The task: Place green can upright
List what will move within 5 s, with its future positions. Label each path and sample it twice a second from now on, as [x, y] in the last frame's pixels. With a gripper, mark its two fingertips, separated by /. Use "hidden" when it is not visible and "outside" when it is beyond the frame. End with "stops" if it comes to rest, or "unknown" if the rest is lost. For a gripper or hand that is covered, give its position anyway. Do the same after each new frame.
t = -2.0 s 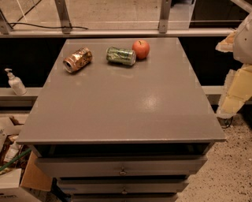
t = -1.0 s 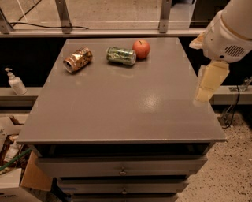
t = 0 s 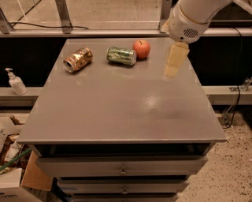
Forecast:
robot gripper: [168, 80]/[161, 30] [158, 72]/[156, 25] [148, 69]/[150, 25] [140, 70]/[141, 28] [133, 70]/[134, 30] [128, 71]/[129, 33] [124, 73]/[126, 36] [122, 73]/[124, 38] [119, 72]/[122, 39] [116, 73]/[119, 40] [114, 74]/[117, 42]

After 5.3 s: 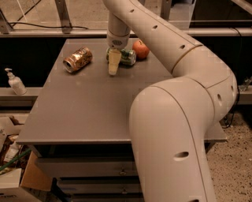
green can: [121, 56] [122, 58] [127, 55] [134, 51] [143, 47] [147, 51] [146, 56] [140, 59] [133, 62] [132, 70] [131, 78]
robot gripper: [112, 75]/[115, 43] [113, 70]/[115, 49] [117, 65]/[118, 47] [122, 60]/[124, 41] [130, 54]/[129, 37] [132, 55]/[132, 39] [132, 57]/[132, 41] [127, 58]/[129, 44] [122, 60]/[125, 46] [121, 68]/[124, 54] [121, 77]/[124, 62]

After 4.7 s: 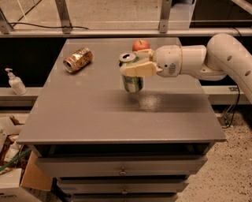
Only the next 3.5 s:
green can: [131, 72] [131, 80] [131, 82] stops
robot gripper: [120, 71]/[124, 56] [121, 79]/[124, 65] [122, 81]/[125, 67] [122, 81]/[125, 67] [122, 81]/[125, 67] [128, 90]/[131, 67] [138, 100]/[139, 65] [155, 95]/[158, 59]

